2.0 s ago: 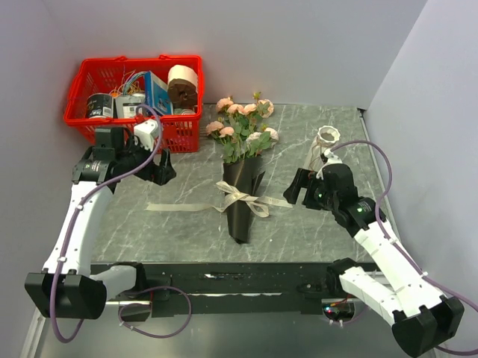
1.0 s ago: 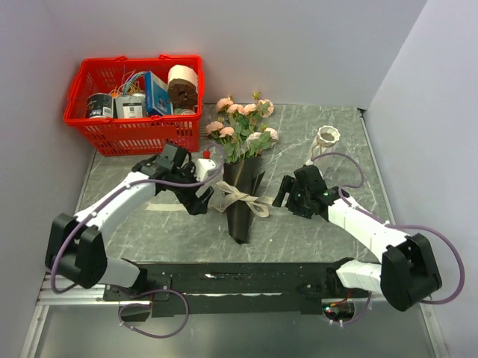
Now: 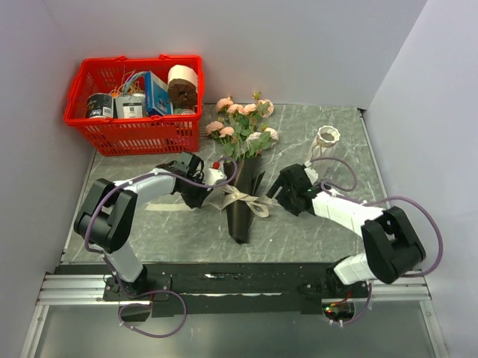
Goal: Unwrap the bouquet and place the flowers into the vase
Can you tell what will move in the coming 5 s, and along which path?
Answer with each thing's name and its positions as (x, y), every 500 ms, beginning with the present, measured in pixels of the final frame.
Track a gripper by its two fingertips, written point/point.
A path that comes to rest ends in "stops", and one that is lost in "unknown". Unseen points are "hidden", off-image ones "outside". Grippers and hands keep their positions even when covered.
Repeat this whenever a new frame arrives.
cream ribbon: (219, 200) (214, 200) (211, 200) stops
robot's left gripper: (200, 205)/(201, 206) (200, 207)/(200, 207) (199, 205)/(199, 205) (198, 204)/(198, 204) (197, 204)/(197, 204) (194, 199)/(194, 199) (188, 191)/(188, 191) (190, 194)/(190, 194) (190, 196)/(190, 196) (192, 199)/(192, 199) (194, 201)/(194, 201)
robot's right gripper: (269, 196)/(285, 207) (256, 196)/(268, 205) (257, 200)/(259, 202) (252, 191)/(257, 196) (254, 200)/(255, 200) (263, 191)/(263, 191) (250, 200)/(260, 204) (244, 201)/(252, 204) (247, 203)/(256, 207) (253, 199)/(260, 204) (251, 199)/(258, 205)

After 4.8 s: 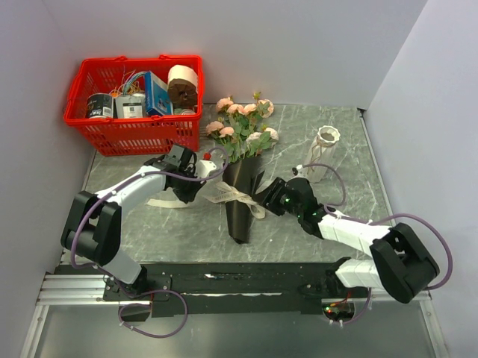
cream ribbon: (209, 198) (209, 199) (208, 199) (211, 198) (209, 198) (219, 197) (223, 200) (227, 203) stops
black wrapping paper: (241, 197) (241, 197) (240, 197) (246, 197) (249, 198) stops
robot's left gripper: (193, 200)/(193, 200) (194, 201)/(194, 201) (194, 202)/(194, 202) (194, 203)/(194, 203) (176, 190)/(176, 190) (115, 175)/(115, 175) (112, 158)/(135, 164) (157, 160)/(176, 171) (156, 168)/(176, 179) (155, 173)/(175, 184) (155, 174)/(175, 185)
robot's right gripper: (253, 197)/(260, 202) (248, 198)/(254, 204) (249, 200)/(249, 200) (258, 190)/(258, 190) (276, 192)/(276, 192) (329, 189)/(329, 189) (330, 179)/(352, 195) (244, 222)/(267, 207) (235, 243)/(249, 222) (240, 242)/(255, 224) (245, 234)/(259, 221)

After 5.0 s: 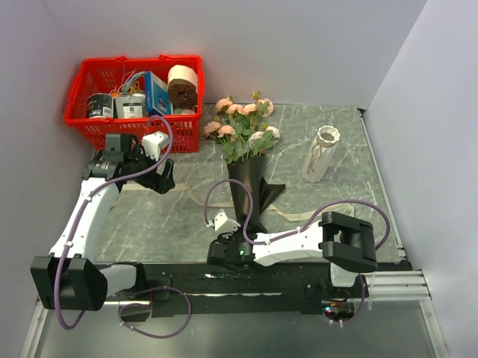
robot's right gripper: (245, 234)/(259, 221) (249, 214)/(268, 208) (247, 228)/(271, 217) (240, 239)/(261, 224) (244, 234)/(264, 221) (242, 227)/(261, 217) (256, 221)/(278, 218) (245, 225)/(267, 218) (254, 231)/(276, 224) (260, 231)/(281, 223) (251, 223)/(271, 214)

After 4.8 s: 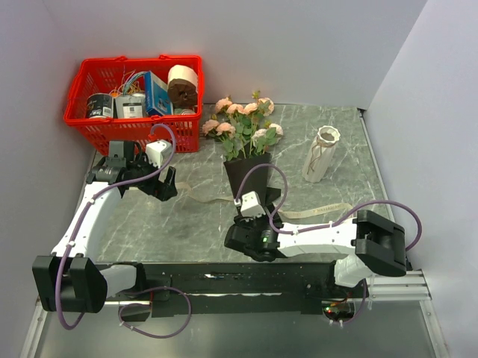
black wrapping paper: (250, 194) (250, 194) (250, 195) (248, 193) (241, 192) (241, 189) (229, 194) (224, 196) stops
robot's left gripper: (158, 182)/(177, 193) (158, 181)/(177, 193) (158, 181)/(177, 193) (157, 181)/(176, 193) (157, 181)/(176, 193) (157, 181)/(176, 193) (158, 179)/(177, 191) (197, 165)/(212, 177) (205, 178)/(219, 184) (207, 183)/(217, 187) (212, 187)/(212, 187)
robot's right gripper: (255, 222)/(275, 215) (250, 227)/(269, 218) (242, 217)/(260, 207) (236, 219)/(252, 209) (235, 204)/(238, 202) (248, 209)/(269, 207) (244, 215)/(270, 211) (246, 192)/(272, 191) (265, 202)/(292, 203) (265, 200)/(291, 201) (264, 199)/(290, 199)

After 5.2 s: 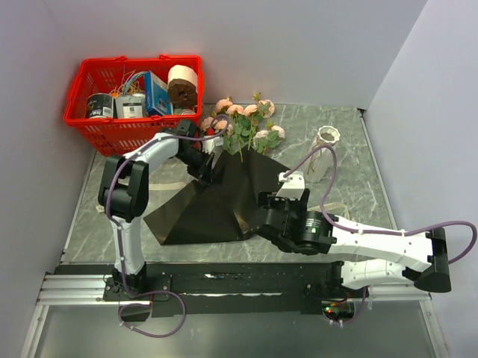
black wrapping paper: (223, 196) (231, 196) (246, 200) (250, 204) (252, 212) (252, 228) (252, 244) (252, 248) stops
pale pink rose stem: (262, 176) (262, 176) (262, 176) (262, 176) (262, 176) (262, 176) (262, 176) (262, 176) (261, 176) (285, 127) (318, 69)
robot's left gripper: (212, 185)/(212, 185) (222, 183)/(222, 183) (208, 225)/(208, 229) (197, 220)/(195, 243) (204, 184)/(210, 207) (198, 176)/(209, 192) (178, 199)/(190, 210) (179, 196)/(191, 207) (178, 196)/(189, 206) (176, 196)/(187, 204) (176, 189)/(188, 197)
robot's right gripper: (264, 198)/(290, 198) (277, 161)/(304, 163) (263, 135)/(289, 134) (247, 183)/(267, 179) (250, 231)/(268, 224) (262, 191)/(282, 190) (252, 177)/(263, 176) (252, 168)/(262, 168) (258, 169)/(258, 169) (266, 127)/(266, 127) (318, 65)/(318, 65)

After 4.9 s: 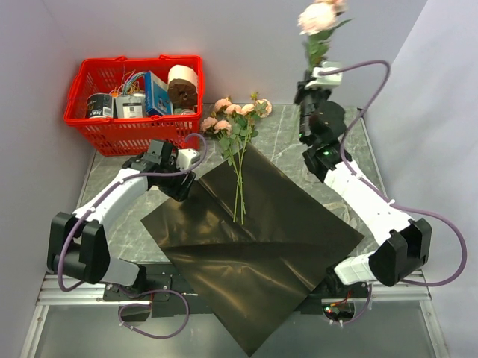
pale pink rose stem: (315, 69) (342, 69) (360, 77) (339, 109) (326, 112) stops
robot's left gripper: (176, 190)/(188, 198) (176, 190)/(188, 198) (177, 191)/(188, 199) (175, 191)/(187, 200) (175, 190)/(187, 199) (167, 186)/(184, 196) (166, 189)/(183, 200) (164, 188)/(182, 199) (162, 187)/(179, 198) stops
robot's right gripper: (309, 70)/(309, 70) (359, 55)/(359, 55) (354, 75)/(354, 75) (325, 93)/(351, 97) (271, 103)/(297, 101) (236, 158)/(249, 155) (239, 144)/(249, 143) (240, 148)/(249, 147) (243, 154)/(253, 153) (240, 160)/(245, 159) (250, 169)/(250, 169)

